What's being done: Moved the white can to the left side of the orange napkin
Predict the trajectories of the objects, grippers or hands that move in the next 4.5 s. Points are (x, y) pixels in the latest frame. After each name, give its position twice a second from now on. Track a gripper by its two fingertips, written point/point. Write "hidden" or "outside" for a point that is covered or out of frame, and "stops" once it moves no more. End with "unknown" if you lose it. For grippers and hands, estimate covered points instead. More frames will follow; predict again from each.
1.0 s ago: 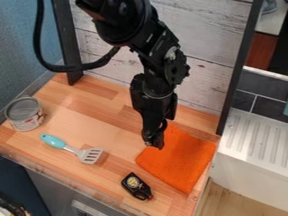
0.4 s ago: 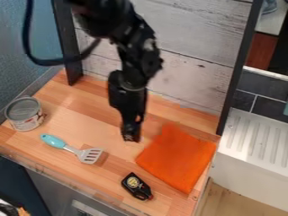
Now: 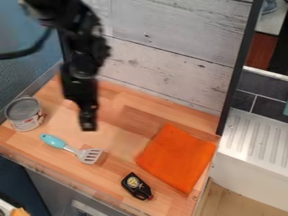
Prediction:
white can with gray lid: (24, 114) (24, 114) (24, 114) (25, 114) (29, 112) (36, 109) (42, 108) (55, 108) (98, 110) (133, 114)
black robot gripper: (88, 131)/(90, 126) (46, 129)/(48, 123) (3, 126)/(6, 120) (1, 130)/(2, 125) (8, 129)/(10, 123) (16, 125)/(18, 119) (23, 123)/(26, 117) (36, 123)/(39, 117) (79, 123)/(81, 117) (113, 126)/(116, 120)

